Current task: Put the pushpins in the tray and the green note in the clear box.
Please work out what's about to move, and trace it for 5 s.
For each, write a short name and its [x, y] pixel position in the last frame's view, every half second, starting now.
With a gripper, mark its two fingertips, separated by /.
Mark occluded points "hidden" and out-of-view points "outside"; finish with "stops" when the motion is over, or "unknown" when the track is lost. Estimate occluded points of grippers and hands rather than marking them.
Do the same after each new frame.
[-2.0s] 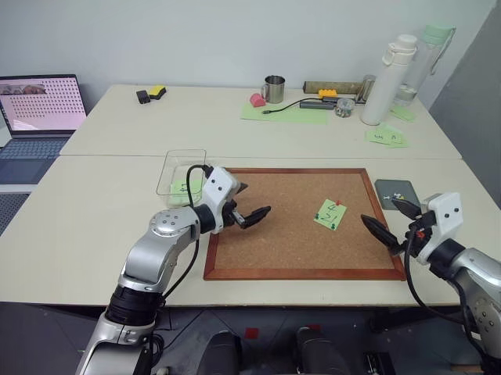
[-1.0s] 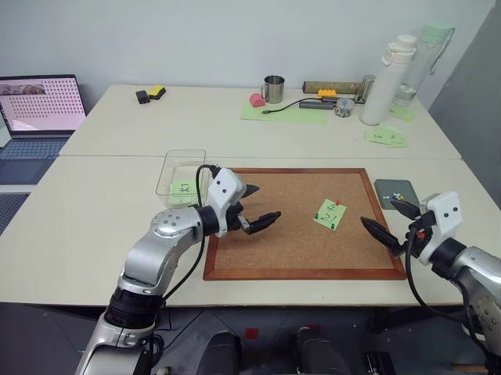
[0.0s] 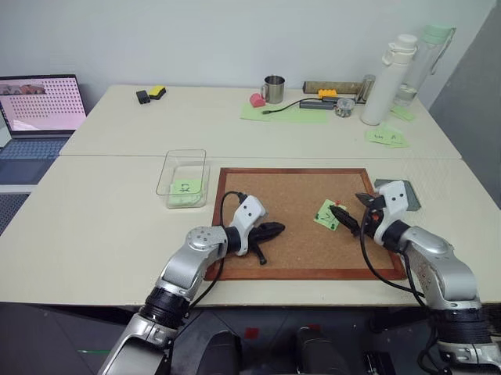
red pushpin: [338, 202] [338, 203] [337, 203] [338, 203] [335, 197] [337, 194] [346, 184] [367, 180] [385, 188] [382, 189] hidden
right gripper: [330, 206]/[355, 194] [324, 205]/[348, 197] [329, 203]/[340, 198] [334, 202]/[338, 200] [332, 195]/[334, 194] [334, 193]/[337, 191] [343, 183]/[346, 181] [364, 179]/[367, 177] [382, 185]/[386, 183] [363, 194]/[371, 189] [326, 219]/[339, 207]

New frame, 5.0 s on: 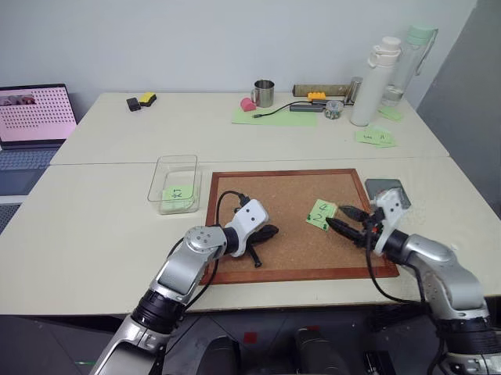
green paper note: [322, 214] [322, 214] [322, 214] [321, 213] [321, 213] [320, 213] [318, 213] [317, 213] [315, 213] [330, 189] [332, 185]
green pushpin: [325, 227] [325, 227] [324, 226] [344, 196] [378, 186] [385, 193] [385, 195] [384, 196] [381, 196] [385, 196] [390, 196]
green pushpin: [309, 217] [309, 217] [309, 217] [309, 217] [309, 217] [308, 217] [307, 217] [305, 217] [302, 216] [316, 198] [319, 200]
left gripper: [279, 230]/[276, 227] [279, 230]/[276, 227] [279, 230]/[276, 227] [279, 230]/[276, 227] [279, 230]/[277, 228] [278, 230]/[276, 228] [276, 230]/[274, 228] [275, 231]/[273, 228] [273, 231]/[271, 229] [273, 232]/[271, 229] [300, 198]/[288, 190]
right gripper: [326, 219]/[339, 207] [318, 228]/[330, 218] [320, 226]/[323, 223] [340, 195]/[343, 193] [375, 184]/[378, 182] [355, 192]/[366, 187] [313, 213]/[324, 202] [296, 219]/[305, 210] [295, 215]/[297, 212] [306, 197]/[309, 193] [309, 200]/[311, 196]

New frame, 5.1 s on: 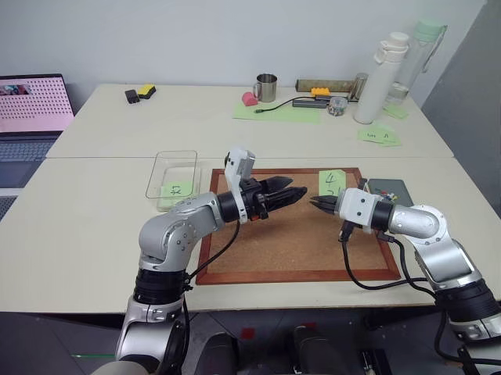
green paper note: [332, 185] [311, 187] [307, 184] [306, 183] [305, 188] [318, 192] [326, 201] [323, 199] stops
green pushpin: [319, 202] [302, 210] [298, 209] [297, 208] [310, 197] [374, 163] [400, 184] [393, 185] [392, 189] [387, 194] [384, 184]
left gripper: [307, 189]/[293, 180] [318, 187]/[301, 181] [319, 182]/[308, 178] [312, 183]/[310, 181] [311, 188]/[308, 186] [325, 189]/[323, 188] [333, 202]/[330, 199] [329, 201]/[326, 198] stops
right gripper: [309, 202]/[311, 198] [290, 214]/[291, 209] [287, 211]/[287, 207] [285, 210]/[285, 205] [300, 198]/[300, 194] [367, 160]/[370, 157] [395, 182]/[397, 180] [387, 183]/[390, 180] [386, 185]/[389, 183] [380, 190]/[384, 188] [378, 179]/[381, 177]

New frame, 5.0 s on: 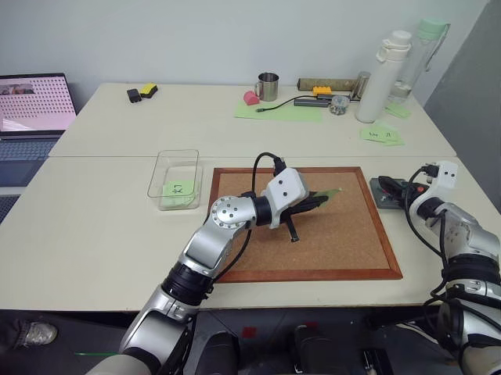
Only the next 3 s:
green paper note: [322, 197] [321, 198] [320, 196] [296, 182] [246, 162] [177, 160] [179, 188]
green pushpin: [384, 184] [383, 184] [395, 195] hidden hidden hidden hidden
left gripper: [328, 198]/[326, 195] [327, 198]/[325, 196] [327, 197]/[325, 195] [302, 181]/[300, 179] [252, 158]/[249, 157] [180, 148]/[174, 147] [177, 155]/[157, 152]
right gripper: [378, 179]/[381, 177] [376, 180]/[379, 177] [389, 168]/[393, 166] [375, 170]/[387, 160] [340, 184]/[361, 165] [296, 202]/[314, 177] [297, 205]/[315, 180]

